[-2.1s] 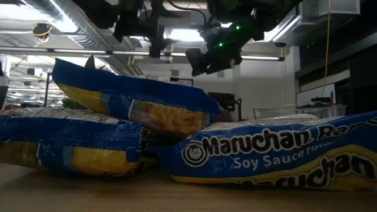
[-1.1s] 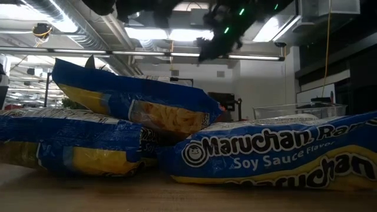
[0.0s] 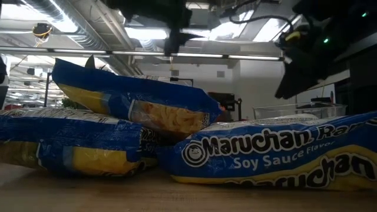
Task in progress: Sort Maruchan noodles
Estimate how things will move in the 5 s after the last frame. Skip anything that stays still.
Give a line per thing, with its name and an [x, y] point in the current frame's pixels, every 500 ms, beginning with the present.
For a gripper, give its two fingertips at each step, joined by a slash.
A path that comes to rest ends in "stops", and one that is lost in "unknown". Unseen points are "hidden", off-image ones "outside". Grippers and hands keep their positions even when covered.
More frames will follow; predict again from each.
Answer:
red roast beef ramen packet: hidden hidden hidden hidden [252, 102] [250, 89] [241, 72] [234, 61] [227, 51] [222, 50] [228, 54]
robot's left gripper: [213, 38]/[221, 9] [215, 47]/[224, 19] [209, 51]/[217, 25] [208, 49]/[215, 22] [207, 47]/[207, 21] [209, 56]/[203, 47] [214, 63]/[206, 62] [224, 57]/[217, 55] [224, 57]/[220, 56] [224, 57]/[223, 56] [221, 53]/[224, 47]
robot's right gripper: [276, 96]/[283, 97] [259, 129]/[260, 117] [255, 145]/[260, 135] [255, 137]/[255, 137] [258, 99]/[258, 99] [257, 73]/[257, 73] [246, 57]/[246, 57] [233, 42]/[233, 42] [231, 34]/[231, 34] [232, 31]/[233, 35] [277, 10]/[281, 21]

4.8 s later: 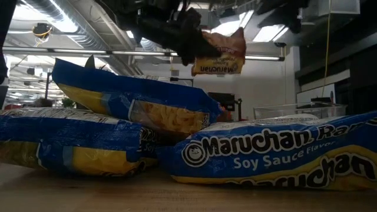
red roast beef ramen packet: [219, 53] [241, 55] [260, 67] [262, 83] [260, 66] [237, 45] [221, 32] [224, 40] [237, 54] [249, 91] [251, 94]
clear plastic bin: [299, 119] [299, 119] [299, 119] [299, 119] [299, 119] [299, 119] [290, 118] [275, 118] [271, 118] stops
robot's left gripper: [220, 59]/[222, 55] [242, 56]/[245, 48] [262, 71]/[266, 64] [264, 87]/[268, 81] [268, 72]/[271, 65] [236, 45]/[238, 38] [222, 34]/[224, 27] [219, 40]/[221, 33] [238, 58]/[241, 52] [250, 92]/[255, 86] [252, 97]/[258, 89]
robot's right gripper: [259, 13]/[261, 24] [285, 15]/[290, 25] [285, 14]/[290, 25] [285, 15]/[290, 25] [308, 50]/[318, 52] [284, 90]/[294, 89] [267, 113]/[276, 114] [252, 91]/[261, 94] [297, 25]/[307, 29] [296, 29]/[305, 33] [291, 33]/[300, 37]

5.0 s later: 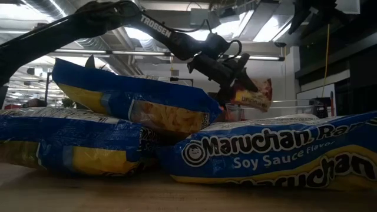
red roast beef ramen packet: [251, 94] [255, 105] [258, 114] [258, 115] [258, 115] hidden hidden hidden hidden hidden hidden
robot's left gripper: [252, 97]/[258, 89] [245, 86]/[253, 75] [221, 33]/[221, 18] [209, 4]/outside [208, 3]/outside outside outside outside outside outside outside
robot's right gripper: [291, 33]/[300, 37] [289, 36]/[298, 39] [262, 73]/[268, 75] [261, 88]/[266, 92] [260, 103]/[263, 104] [255, 95]/[260, 98] [301, 59]/[296, 65] [364, 95]/outside [337, 131]/[366, 143] [317, 140]/[324, 145] [297, 122]/[297, 122]

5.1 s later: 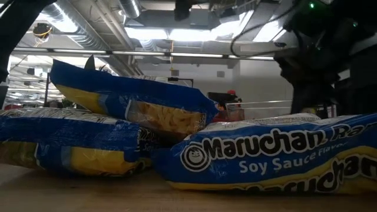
red roast beef ramen packet: hidden [275, 112] [273, 111] [269, 111] hidden hidden hidden hidden hidden [250, 118] [245, 104]
robot's left gripper: [205, 0]/outside [211, 45]/[215, 25] [224, 76]/[227, 57] [231, 96]/[235, 80] [226, 114]/[233, 100] [221, 119]/[229, 100] [223, 124]/[233, 105] [219, 128]/[229, 108] [217, 122]/[225, 101] [220, 121]/[229, 100] [225, 112]/[233, 91]
robot's right gripper: [292, 115]/[292, 115] [276, 96]/[276, 96] [275, 94]/[275, 94] [265, 85]/[265, 85] [287, 104]/[287, 105] [269, 105]/[294, 121] [252, 134]/[278, 149] [262, 143]/[263, 143] [259, 124]/[259, 124] [253, 113]/[254, 113] [251, 102]/[251, 102]

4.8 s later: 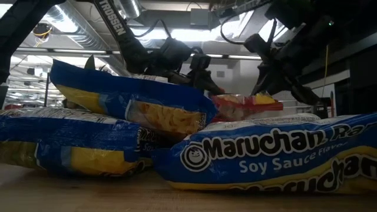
red roast beef ramen packet: [246, 106] [243, 102] [242, 99] [243, 89] [259, 41] [256, 68] [266, 84] [276, 95] [286, 106] [292, 112] [291, 113]
robot's left gripper: [220, 118]/[228, 98] [232, 107]/[239, 84] [234, 103]/[239, 88] [234, 96]/[236, 90] [253, 46]/[253, 40] [251, 68]/[253, 64] [263, 84]/[265, 81] [275, 87]/[278, 84] [273, 87]/[278, 82] [254, 70]/[260, 64] [225, 33]/[229, 25]
robot's right gripper: [250, 101]/[250, 101] [246, 98]/[246, 98] [241, 93]/[244, 96] [251, 66]/[262, 82] [282, 34]/[289, 50] [289, 23]/[295, 39] [289, 24]/[294, 40] [287, 27]/[293, 43] [288, 30]/[294, 45] [288, 67]/[299, 77] [286, 104]/[301, 108]

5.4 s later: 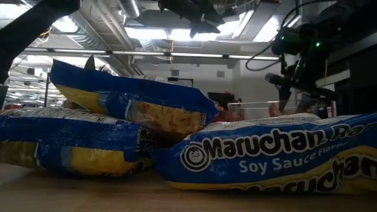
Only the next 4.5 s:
blue soy sauce ramen packet: [277, 155] [277, 155] [277, 155] [277, 155] [277, 155] [277, 155] [277, 155] [277, 155] [282, 155] [289, 154]
blue soy sauce ramen packet: [134, 102] [134, 102] [134, 102] [134, 102] [134, 102] [134, 102] [134, 102] [134, 102] [137, 104] [141, 106]
robot's left gripper: [221, 31]/[225, 23] [211, 44]/[215, 36] [206, 46]/[210, 37] [178, 6]/outside [149, 2]/outside [149, 55]/[148, 32] [120, 84]/[119, 65] [121, 82]/[122, 64] [127, 81]/[129, 65] [124, 81]/[125, 64]
robot's right gripper: [282, 113]/[296, 116] [270, 92]/[283, 95] [261, 111]/[272, 112] [253, 69]/[262, 74] [252, 62]/[257, 69] [233, 44]/[228, 55] [191, 48]/[181, 55] [159, 62]/[164, 71] [162, 131]/[172, 109] [167, 132]/[173, 113]

